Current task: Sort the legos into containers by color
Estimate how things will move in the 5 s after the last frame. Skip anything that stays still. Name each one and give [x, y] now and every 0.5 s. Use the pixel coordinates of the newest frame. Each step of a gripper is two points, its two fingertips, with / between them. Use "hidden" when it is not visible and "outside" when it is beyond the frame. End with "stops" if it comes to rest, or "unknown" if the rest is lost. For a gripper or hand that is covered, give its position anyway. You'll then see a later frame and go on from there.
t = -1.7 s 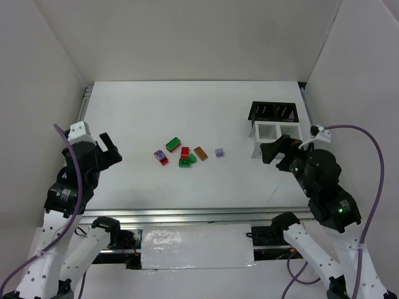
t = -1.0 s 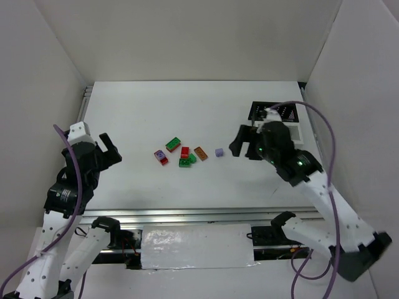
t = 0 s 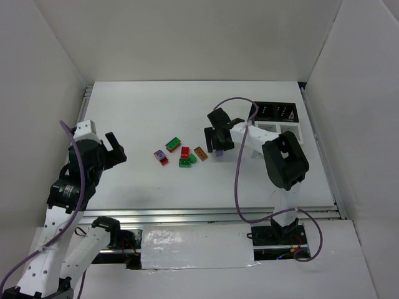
small purple brick: [219, 152] [226, 135] [241, 116] [262, 105] hidden hidden hidden hidden hidden hidden hidden
small purple brick: [160, 154] [160, 154] [160, 154] [160, 154] [160, 154] [160, 154] hidden hidden hidden [201, 131] [203, 150]
long red brick: [161, 158] [161, 158] [161, 158] [161, 158] [161, 158] [161, 158] [161, 158] [161, 158] [165, 162] [193, 138] [197, 152]
robot's left gripper: [98, 155]/[122, 147] [99, 155]/[122, 147] [99, 155]/[122, 147] [100, 154]/[123, 147] [101, 154]/[124, 147] [88, 160]/[111, 149] [84, 161]/[106, 149] [86, 161]/[108, 149] [88, 160]/[110, 148] [130, 144]/[148, 145] [180, 146]/[183, 161]
robot's right gripper: [211, 152]/[224, 150] [215, 149]/[222, 148] [247, 100]/[255, 102] [260, 101]/[268, 104] [252, 100]/[272, 106] [167, 134]/[186, 128] [156, 159]/[170, 151] [156, 158]/[164, 153] [159, 159]/[163, 156] [192, 131]/[198, 129] [203, 152]/[204, 149]

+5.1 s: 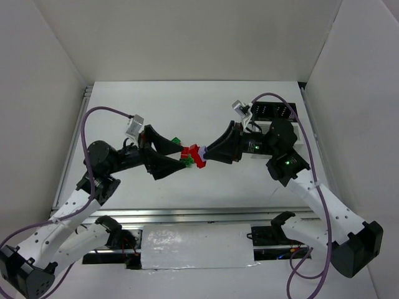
long red brick: [197, 156] [194, 162] [191, 163] [178, 161] [168, 161] [173, 158] [182, 157] [184, 149] [249, 122] [283, 112] hidden
robot's left gripper: [183, 148]/[185, 163] [194, 151]/[196, 165] [192, 153]/[194, 159] [180, 149]/[185, 154] [162, 150]/[168, 155] [169, 147]/[175, 151] [183, 147]/[186, 153] [182, 143]/[189, 155] [119, 140]/[142, 135] [119, 156]/[143, 155] [117, 156]/[141, 154]
robot's right gripper: [204, 154]/[204, 150] [200, 161]/[199, 157] [203, 153]/[203, 149] [244, 99]/[250, 102] [262, 106]/[273, 112] [226, 115]/[242, 118] [189, 169]/[188, 151] [182, 164]/[181, 158] [269, 104]/[275, 108] [283, 106]/[290, 111] [270, 99]/[288, 108]

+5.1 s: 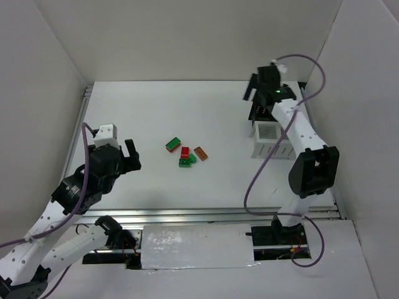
rounded red brick: [185, 152] [185, 152] [185, 152] [185, 152] [185, 152] [185, 153] [184, 153] [182, 154] [183, 171] [186, 166] [187, 166]
thin brown plate: hidden hidden hidden hidden hidden hidden hidden [180, 156] [181, 174] [183, 171] [184, 171]
robot's left gripper: [112, 157]/[136, 153] [99, 158]/[123, 150] [99, 158]/[124, 150] [100, 158]/[124, 150] [102, 158]/[126, 151] [103, 157]/[127, 150] [104, 156]/[128, 150] [117, 153]/[139, 148] [156, 154]/[170, 149] [172, 165]/[181, 162] [177, 165]/[184, 163]
robot's right gripper: [247, 98]/[268, 104] [171, 143]/[189, 141] [176, 147]/[189, 146] [179, 147]/[190, 146] [181, 151]/[196, 150] [180, 147]/[191, 146] [183, 148]/[188, 148] [180, 144]/[187, 142] [178, 171]/[183, 164] [178, 167]/[183, 160] [178, 166]/[183, 159]

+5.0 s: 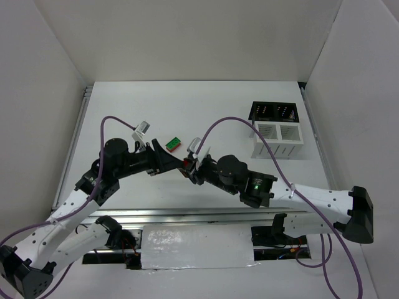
rounded red brick: [187, 166] [187, 164] [184, 160] [189, 169] [191, 176] [197, 170] [236, 115] [278, 111] [284, 113] stops
thin brown plate: [184, 171] [185, 169] [182, 163] [187, 173] [189, 180] [186, 176] [172, 156] [152, 165] [143, 163] stops
robot's left gripper: [177, 165]/[184, 163] [179, 163]/[184, 162] [177, 157]/[183, 158] [182, 164]/[184, 170] [185, 170]/[185, 178] [182, 167]/[183, 174] [165, 148]/[171, 152] [146, 159]/[154, 161] [135, 156]/[144, 158] stops
robot's right gripper: [178, 166]/[183, 159] [179, 165]/[185, 158] [177, 166]/[190, 147] [195, 174]/[199, 153] [190, 181]/[190, 172] [195, 174]/[196, 166] [234, 113]/[241, 113] [285, 105]/[291, 109] [286, 106]/[293, 111] [285, 106]/[291, 110] [283, 104]/[290, 109]

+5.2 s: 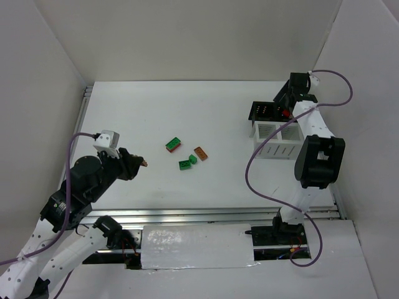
thin brown plate: [141, 162] [150, 162] [166, 167] [176, 173] [180, 167] [223, 145] hidden hidden hidden hidden hidden
robot's left gripper: [134, 156]/[142, 157] [138, 156]/[147, 158] [166, 160]/[171, 165] [173, 164]/[174, 171] [171, 163]/[173, 170] [134, 139]/[154, 139] [127, 160]/[149, 161] [129, 159]/[151, 162] [125, 158]/[148, 160] [118, 159]/[141, 158] [121, 159]/[144, 159]
robot's right gripper: [280, 102]/[294, 111] [274, 98]/[290, 109] [192, 177]/[189, 158] [181, 186]/[172, 165] [169, 178]/[166, 169] [214, 128]/[220, 127] [291, 117]/[297, 123] [291, 116]/[304, 129] [241, 115]/[261, 120] [193, 152]/[209, 145] [194, 155]/[208, 148]

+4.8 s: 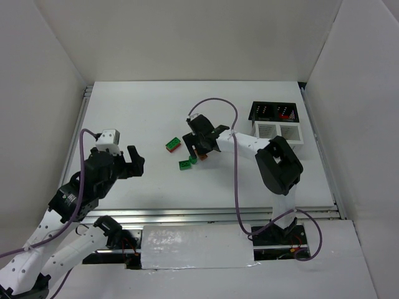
orange-brown flat brick: [201, 153] [201, 153] [201, 153] [207, 150] [216, 144] hidden [290, 128] [287, 131] hidden hidden hidden
robot's right gripper: [194, 155]/[209, 148] [196, 152]/[211, 146] [197, 153]/[211, 148] [200, 154]/[206, 152] [205, 153]/[212, 152] [290, 110]/[295, 115] [292, 123]/[297, 129] [286, 122]/[297, 134] [191, 138]/[209, 131] [186, 168]/[198, 157] [193, 160]/[201, 154]

